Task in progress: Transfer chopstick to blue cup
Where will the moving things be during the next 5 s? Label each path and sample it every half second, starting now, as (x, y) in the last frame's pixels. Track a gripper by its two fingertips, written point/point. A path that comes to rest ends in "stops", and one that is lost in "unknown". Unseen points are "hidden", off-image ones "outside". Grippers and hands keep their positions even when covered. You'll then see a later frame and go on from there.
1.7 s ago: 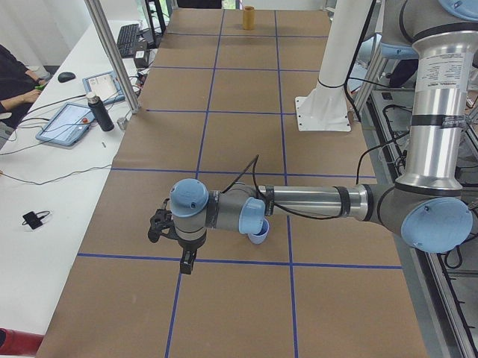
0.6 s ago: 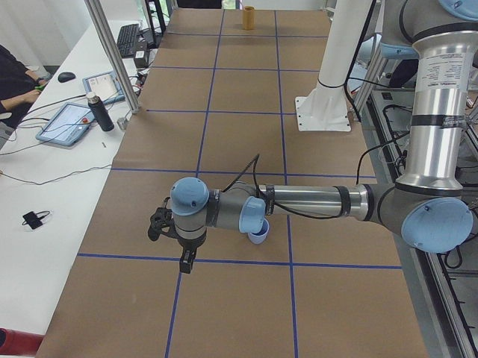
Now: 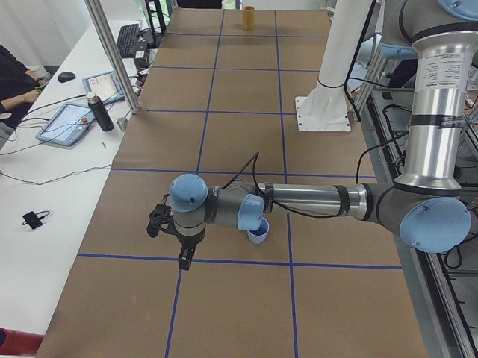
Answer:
blue cup: (258, 231) (258, 231) (258, 231) (258, 231) (258, 231) (258, 231) (258, 231) (258, 231) (258, 229) (257, 221) (256, 212)
robot's left gripper: (188, 264)/(196, 237) (186, 263)/(195, 236) (188, 263)/(196, 236) (189, 258)/(195, 231) (210, 251)/(213, 226) (240, 243)/(241, 219) (252, 243)/(253, 219) (256, 247)/(257, 224) (257, 250)/(258, 228) (258, 243)/(259, 235) (258, 225)/(258, 224)

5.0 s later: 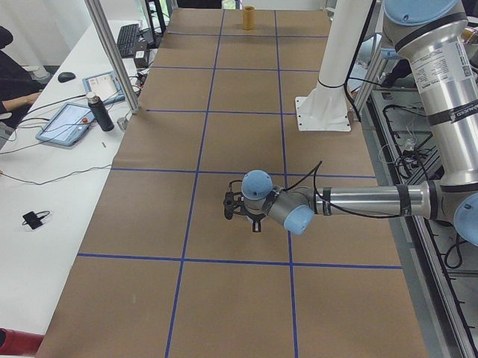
blue cup: (256, 212) (242, 177) (228, 141) (214, 106) (216, 103) (220, 103) (223, 104) stops
robot's left gripper: (258, 225)/(258, 223) (232, 185)/(232, 184) (218, 134)/(218, 133) (218, 110)/(217, 109) (216, 105)/(215, 105) (224, 106)/(223, 105) (228, 106)/(227, 104) (227, 101)/(223, 91) (221, 99)/(218, 86) (217, 105)/(213, 91) (216, 106)/(213, 93)
robot's right gripper: (237, 2)/outside (237, 2)/outside (238, 2)/outside (238, 2)/outside (238, 1)/outside (238, 1)/outside (238, 1)/outside (238, 1)/outside outside outside outside

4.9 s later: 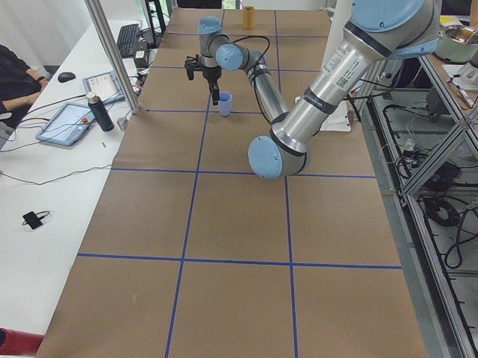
robot's left gripper: (216, 106)/(212, 92) (217, 109)/(214, 95) (217, 111)/(214, 97) (218, 116)/(216, 102) (218, 117)/(215, 103) (218, 117)/(215, 104) (218, 119)/(216, 106) stops
robot's right gripper: outside (246, 0)/outside outside (241, 2)/outside (240, 4)/outside (240, 6)/outside (242, 7)/(236, 1) (242, 7)/(237, 3) stops

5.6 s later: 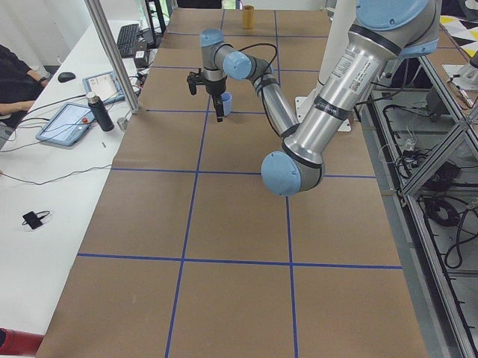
pink chopstick: hidden hidden hidden hidden hidden (211, 2) (213, 19) (215, 37) (217, 55) (216, 65) (215, 74)
robot's left gripper: (220, 122)/(217, 109) (220, 123)/(217, 110) (220, 124)/(217, 111) (214, 125)/(213, 111) (197, 136)/(199, 122) (180, 166)/(185, 149) (166, 203)/(177, 183) (162, 232)/(174, 210) (164, 245)/(176, 222) (165, 249)/(176, 226) (164, 252)/(175, 229)
robot's right gripper: (240, 2)/(239, 1) outside outside outside outside outside (208, 13)/(208, 13) (210, 31)/(210, 30) (205, 45)/(205, 44) (198, 59)/(198, 58) (198, 64)/(198, 63)

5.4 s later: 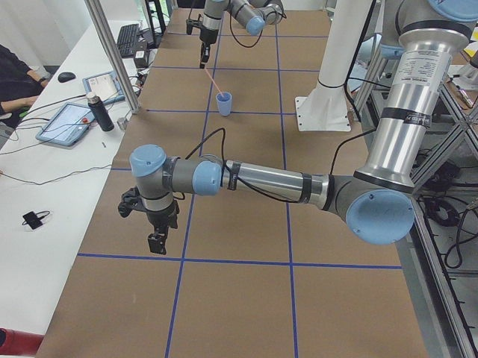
pink chopstick: (214, 82) (218, 87) (219, 90) (217, 93) stops
robot's left gripper: (163, 253)/(174, 229) (163, 254)/(174, 230) (163, 254)/(174, 230) (163, 254)/(174, 230) (163, 253)/(174, 230) (164, 255)/(175, 231) (174, 265)/(183, 240) (181, 277)/(189, 251) (187, 290)/(194, 261) (193, 289)/(198, 260) (189, 274)/(194, 245)
robot's right gripper: (202, 70)/(202, 69) (208, 76)/(208, 76) (210, 80)/(209, 79) (212, 78)/(210, 70) (219, 56)/(216, 46) (220, 24)/(216, 15) (224, 7)/outside (225, 3)/outside (231, 4)/outside (235, 4)/outside (235, 4)/outside

